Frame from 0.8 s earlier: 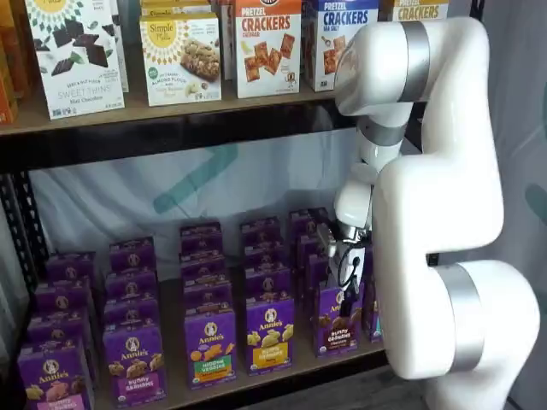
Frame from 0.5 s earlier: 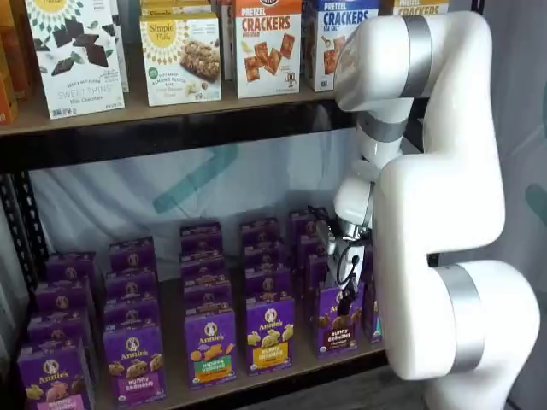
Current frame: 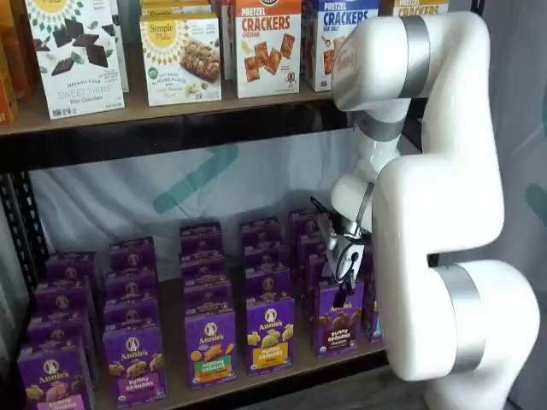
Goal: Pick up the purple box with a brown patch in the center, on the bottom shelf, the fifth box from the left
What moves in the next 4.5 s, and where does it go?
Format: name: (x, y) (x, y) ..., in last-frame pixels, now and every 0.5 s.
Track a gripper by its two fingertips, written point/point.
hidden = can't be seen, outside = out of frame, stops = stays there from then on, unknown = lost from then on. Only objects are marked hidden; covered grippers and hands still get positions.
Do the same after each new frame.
gripper: (338, 307)/(337, 289) (338, 306)/(335, 288) (339, 307)/(334, 290) (339, 312)/(334, 294) (338, 314)/(335, 299) (337, 314)/(335, 304) (335, 313)/(334, 305) (335, 313)/(333, 305) (334, 315)/(333, 307) (333, 318)/(332, 310)

